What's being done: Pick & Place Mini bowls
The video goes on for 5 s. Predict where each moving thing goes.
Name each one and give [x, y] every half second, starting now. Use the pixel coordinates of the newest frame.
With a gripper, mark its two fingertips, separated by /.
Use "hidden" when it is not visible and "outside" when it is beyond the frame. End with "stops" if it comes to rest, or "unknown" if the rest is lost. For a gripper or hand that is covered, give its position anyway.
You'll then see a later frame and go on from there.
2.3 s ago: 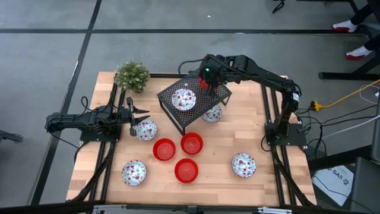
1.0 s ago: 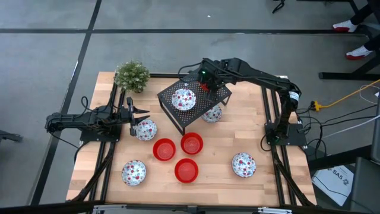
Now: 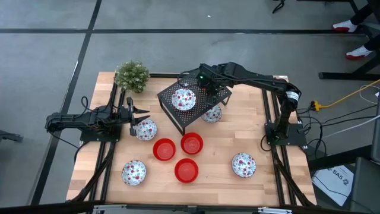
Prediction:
robot's right gripper: [208, 89]/[209, 88] [208, 85]/[208, 83] [209, 84]/[209, 82] [209, 83]/[209, 82] [208, 87]/[210, 80] [207, 81]/[208, 77] [210, 85]/[210, 84] [208, 83]/[208, 83] [208, 86]/[208, 86] [209, 88]/[209, 88] [208, 116]/[208, 116]

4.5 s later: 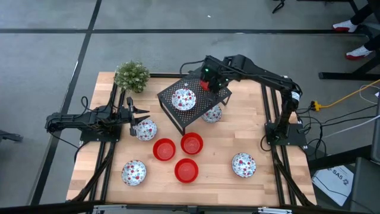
floral patterned mini bowl: [243, 165] [243, 165] [243, 165] [243, 165] [243, 165] [243, 165] [243, 165] [243, 165] [243, 164] [241, 165] [234, 170]
robot's right gripper: [209, 88]/[209, 88] [208, 116]/[208, 116] [217, 137]/[217, 137] [227, 160]/[227, 159] [237, 180]/[237, 178] [236, 189]/[238, 180] [240, 182]/[243, 173] [240, 178]/[243, 171] [238, 175]/[241, 170] [238, 176]/[238, 175] [231, 183]/[231, 183]

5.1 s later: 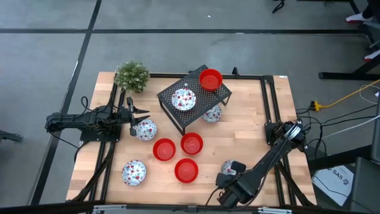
floral patterned mini bowl: [232, 172] [218, 172] [204, 156] [190, 139] [186, 114] [184, 98] stops
robot's right gripper: [229, 185]/[229, 184] [214, 187]/[215, 186] [200, 176]/[200, 176] [190, 155]/[190, 154] [182, 125]/[182, 125] [183, 108]/[183, 108] [185, 107]/[185, 106] [188, 106]/[187, 106] [186, 107]/[186, 107] [187, 106]/[187, 105] [187, 105]/[187, 104]

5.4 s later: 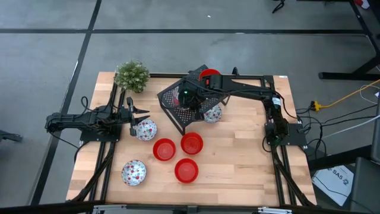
robot's right gripper: [187, 105]/[187, 104] [187, 105]/[187, 103] [187, 109]/[186, 104] [187, 110]/[185, 104] [185, 114]/[184, 108] [185, 121]/[186, 114] [190, 132]/[191, 126] [194, 161]/[194, 154] [197, 190]/[196, 181] [194, 201]/[193, 193] [193, 201]/[192, 194]

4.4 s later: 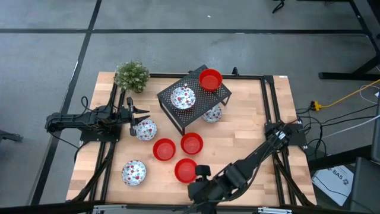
red mini bowl: [186, 171] [186, 171] [186, 171] [186, 171] [186, 171] [186, 171] [186, 171] [186, 169] [188, 169] [188, 177] [178, 180]
robot's right gripper: [194, 200]/[194, 192] [193, 201]/[192, 194] [190, 198]/[189, 190] [190, 198]/[189, 190] [189, 196]/[188, 189] [191, 190]/[191, 183] [189, 183]/[188, 177] [188, 182]/[188, 176] [189, 181]/[189, 181] [189, 190]/[189, 189] [179, 194]/[179, 194]

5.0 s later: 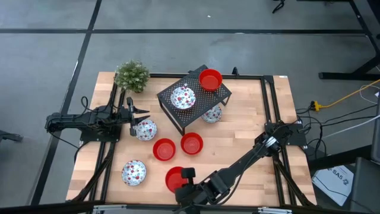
red mini bowl: [178, 180] [177, 178] [176, 171] [179, 145] [181, 116] [192, 89] [200, 74] [208, 68] [210, 75] [210, 79] [210, 81]
robot's right gripper: [179, 194]/[179, 194] [174, 196]/[174, 195] [177, 188]/[177, 188] [179, 163]/[179, 162] [181, 129]/[181, 128] [189, 101]/[189, 101] [196, 83]/[197, 83] [204, 73]/[204, 73] [206, 83]/[206, 82] [207, 85]/[208, 84] [204, 88]/[206, 84]

